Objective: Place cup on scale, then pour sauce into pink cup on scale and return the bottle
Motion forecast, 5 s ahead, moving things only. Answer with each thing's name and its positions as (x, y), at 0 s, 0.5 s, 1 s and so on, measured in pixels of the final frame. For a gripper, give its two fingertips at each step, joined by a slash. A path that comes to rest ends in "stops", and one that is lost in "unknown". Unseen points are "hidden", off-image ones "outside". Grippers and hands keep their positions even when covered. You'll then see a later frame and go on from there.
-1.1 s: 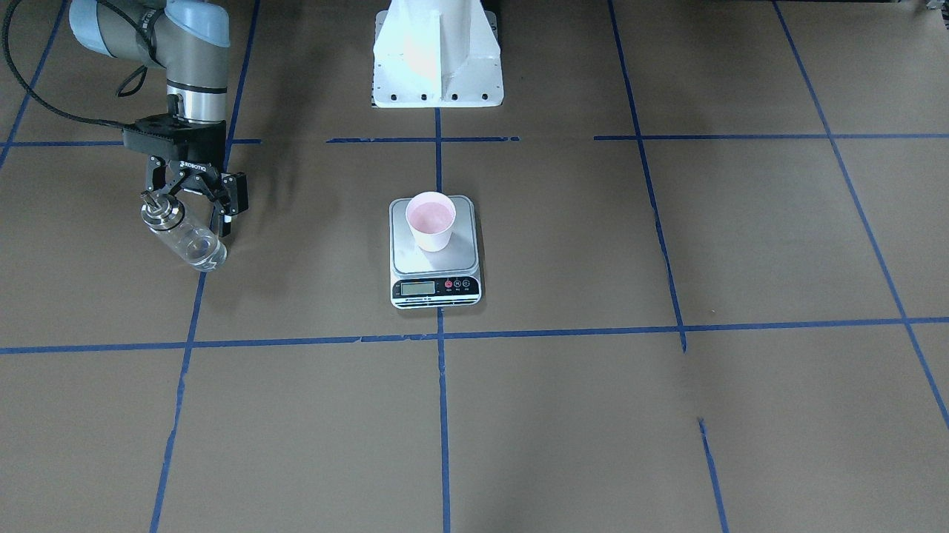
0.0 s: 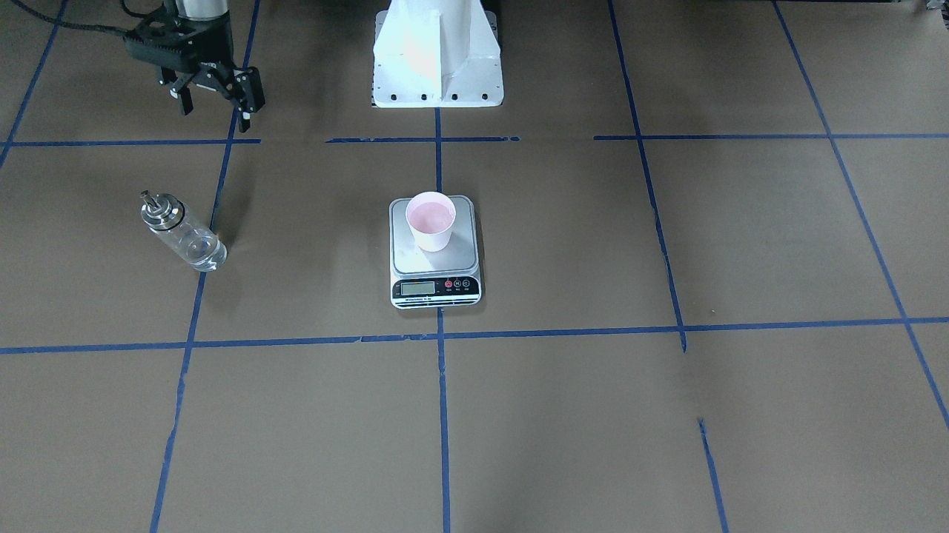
robot's right gripper: (243, 129)/(190, 113) (247, 90)/(188, 74) (195, 91)/(122, 79) (78, 129)/outside outside outside outside outside outside outside outside

